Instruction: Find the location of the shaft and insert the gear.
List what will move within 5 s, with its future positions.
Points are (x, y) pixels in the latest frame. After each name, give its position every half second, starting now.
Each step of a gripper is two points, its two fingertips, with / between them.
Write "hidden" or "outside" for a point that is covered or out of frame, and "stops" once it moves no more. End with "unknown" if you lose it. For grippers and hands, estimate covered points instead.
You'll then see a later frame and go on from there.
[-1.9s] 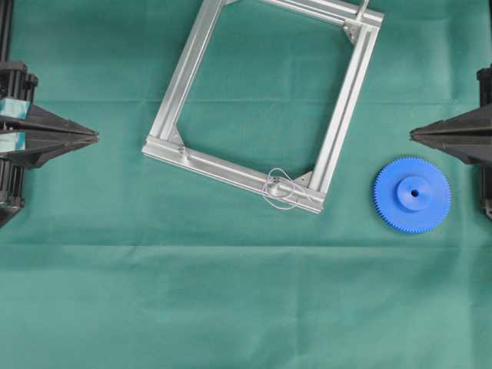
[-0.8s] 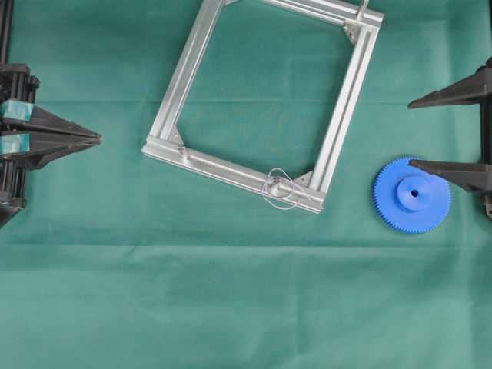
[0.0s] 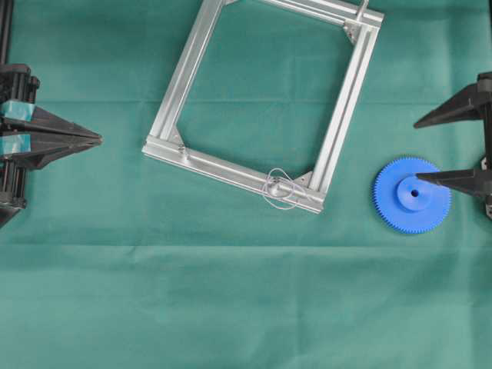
robot's right gripper: (409, 183)/(408, 124) (437, 192)/(446, 142) (438, 194)/(449, 145) (421, 210)/(431, 163) (409, 215)/(419, 171) (398, 219)/(409, 176) (400, 223)/(412, 181) (400, 224)/(413, 182) (403, 219)/(413, 187) (406, 219)/(417, 187) (408, 218)/(420, 185)

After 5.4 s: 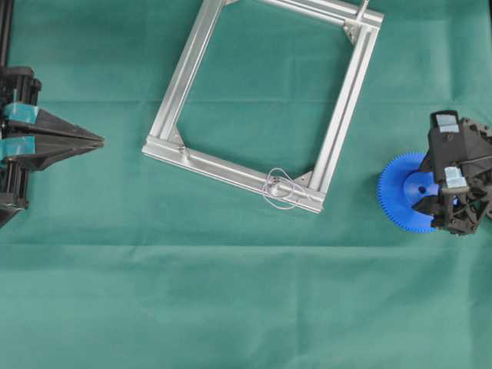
blue plastic gear: (419, 191) (412, 186) (405, 181) (363, 182) (318, 178) (302, 179) (296, 180) (294, 179) (284, 184) (272, 191) (268, 173)
robot's right gripper: (403, 211)/(415, 176) (400, 201)/(411, 163) (386, 199)/(400, 163) (341, 201)/(357, 164) (292, 196)/(308, 158) (283, 197)/(298, 159) (273, 199)/(289, 162) (272, 197)/(287, 160) (265, 207)/(279, 169) (251, 216)/(264, 177) (247, 194)/(260, 155)

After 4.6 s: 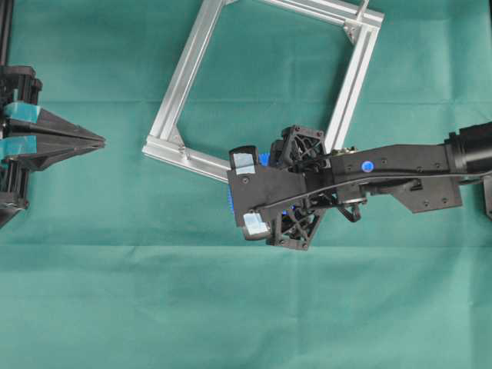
blue plastic gear: (269, 193) (268, 167) (276, 158) (280, 171) (279, 190) (276, 179) (276, 175) (278, 179) stops
robot's right gripper: (250, 216)/(262, 176) (246, 187)/(259, 148) (260, 173)/(274, 135) (261, 195)/(274, 156) (260, 214)/(271, 174) (255, 190)/(266, 151) (258, 202)/(269, 163) (259, 206)/(270, 167) stops

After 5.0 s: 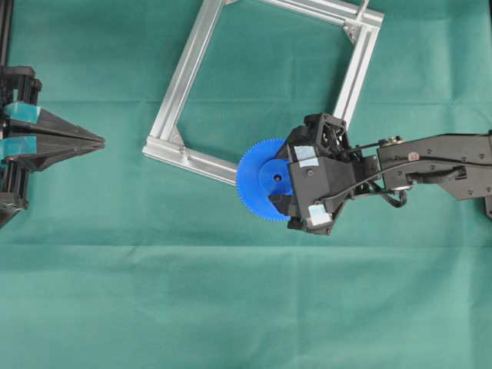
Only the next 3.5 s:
blue plastic gear: (277, 179) (276, 179) (279, 181) (284, 184) (287, 186) stops
robot's right gripper: (261, 205)/(272, 167) (261, 205)/(272, 167) (269, 206)/(281, 169) (272, 207)/(283, 170) (267, 211)/(279, 169) (267, 212)/(280, 169) (275, 193)/(288, 146) (286, 186)/(298, 137)

